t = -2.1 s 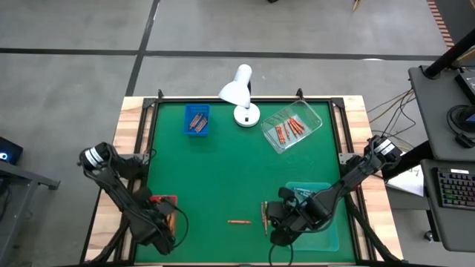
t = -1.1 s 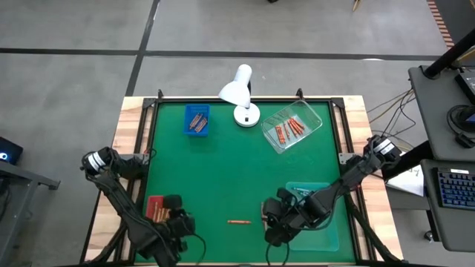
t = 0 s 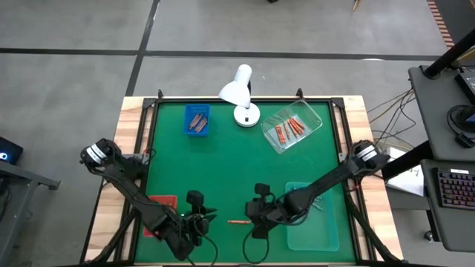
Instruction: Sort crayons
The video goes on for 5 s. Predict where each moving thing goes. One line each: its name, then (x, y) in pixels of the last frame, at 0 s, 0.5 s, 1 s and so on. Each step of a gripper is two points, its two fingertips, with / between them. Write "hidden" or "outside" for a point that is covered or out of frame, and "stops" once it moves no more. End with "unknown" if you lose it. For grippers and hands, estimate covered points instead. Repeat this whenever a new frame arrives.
orange crayon: (239, 222) (239, 222) (238, 221) (238, 218) hidden hidden hidden hidden (291, 128) stops
robot's left gripper: (216, 210)/(216, 214) (217, 212)/(217, 216) (213, 204)/(214, 208) (211, 200)/(211, 205) (204, 194)/(204, 198) (192, 173)/(192, 178) (185, 165)/(186, 170) (185, 165)/(186, 170) (185, 165)/(186, 170) (187, 167)/(188, 171) (196, 173)/(197, 177)
robot's right gripper: (246, 211)/(247, 208) (236, 223)/(236, 216) (237, 225)/(237, 217) (235, 219)/(236, 218) (239, 196)/(239, 196) (263, 131)/(263, 131) (283, 113)/(284, 112) (294, 119)/(294, 119) (293, 120)/(294, 120) (286, 115)/(289, 113) (274, 136)/(275, 134)

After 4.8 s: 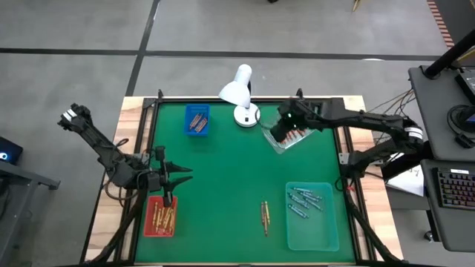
robot's left gripper: (192, 171)/(193, 176) (203, 179)/(203, 183) (227, 185)/(226, 189) (248, 202)/(246, 206) (258, 214)/(255, 216) (264, 208)/(257, 214) (265, 207)/(258, 212) (264, 205)/(257, 210) (263, 205)/(257, 210) (260, 207)/(257, 210) (259, 207)/(257, 209)
robot's right gripper: (278, 122)/(280, 120) (271, 163)/(272, 161) (282, 200)/(283, 198) (290, 210)/(291, 208) (288, 209)/(288, 206) stops

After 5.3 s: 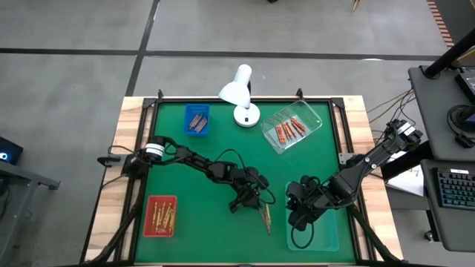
brown crayon: (262, 214) (256, 212) (248, 211) (247, 212) (247, 212) (247, 212) (247, 212) (246, 211) (246, 211) (240, 202) hidden
brown crayon: (267, 224) (279, 219) (283, 217) stops
yellow crayon: (268, 213) (280, 210) (284, 209) stops
robot's left gripper: (257, 208)/(256, 209) (251, 207)/(251, 207) (238, 191)/(238, 191) (227, 180)/(227, 180) (242, 188)/(240, 192) (245, 206)/(241, 211) (244, 208)/(239, 214) (245, 206)/(241, 211) (244, 208)/(243, 209) (241, 203)/(241, 203) (215, 166)/(215, 166)

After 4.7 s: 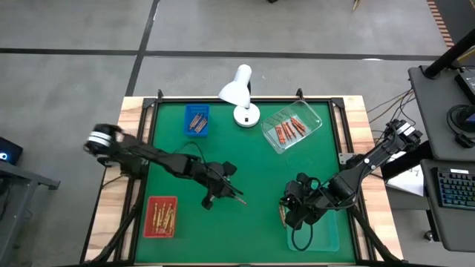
brown crayon: (237, 198) hidden hidden (198, 120) hidden (199, 122) stops
robot's left gripper: (235, 197)/(235, 197) (201, 141)/(201, 141) (186, 114)/(186, 114) (189, 110)/(190, 112) (196, 116)/(198, 119) (215, 141)/(216, 144) (220, 156)/(221, 160) stops
robot's right gripper: (281, 203)/(281, 201) (280, 202)/(281, 200) (280, 201)/(280, 199) (280, 201)/(280, 199) (277, 196)/(278, 194) (272, 188)/(273, 186) (268, 195)/(269, 193) (277, 203)/(278, 201) stops

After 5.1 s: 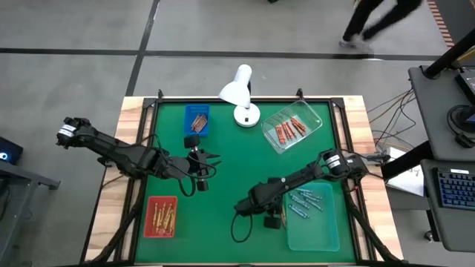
robot's left gripper: (220, 156)/(220, 160) (220, 156)/(220, 160) (220, 156)/(220, 160) (220, 156)/(220, 160) (219, 157)/(220, 161) (219, 157)/(220, 161) (219, 157)/(220, 160) (219, 157)/(220, 160) (219, 157)/(220, 160) (221, 158)/(222, 162) (220, 166)/(221, 170)
robot's right gripper: (280, 206)/(280, 204) (283, 207)/(283, 205) (279, 203)/(279, 201) (277, 209)/(278, 206) (276, 210)/(278, 206) (279, 209)/(280, 205) (279, 213)/(278, 209) (284, 220)/(280, 213) (279, 218)/(276, 211) (271, 211)/(271, 210) (252, 203)/(252, 203)

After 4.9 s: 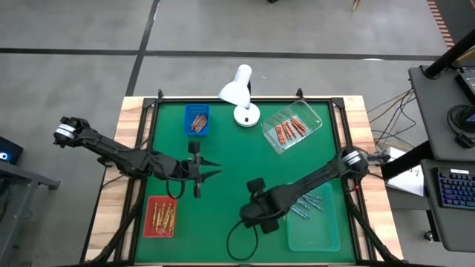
brown crayon: hidden (241, 196) (235, 187) (233, 187) (230, 182) (215, 160) hidden hidden (199, 122) stops
robot's left gripper: (222, 166)/(222, 170) (218, 176)/(217, 181) (226, 183)/(224, 192) (235, 182)/(232, 195) (237, 186)/(237, 187) (227, 167)/(227, 168) (198, 128)/(198, 129) (190, 115)/(190, 115) (192, 116)/(193, 117) (192, 116)/(194, 117) (201, 129)/(202, 131)
robot's right gripper: (257, 205)/(257, 205) (237, 199)/(237, 199) (232, 188)/(232, 187) (231, 187)/(231, 187) (231, 188)/(231, 186) (239, 180)/(240, 170) (242, 178)/(244, 169) (242, 178)/(244, 169) (243, 178)/(244, 169) (243, 179)/(245, 170) (246, 174)/(249, 167)

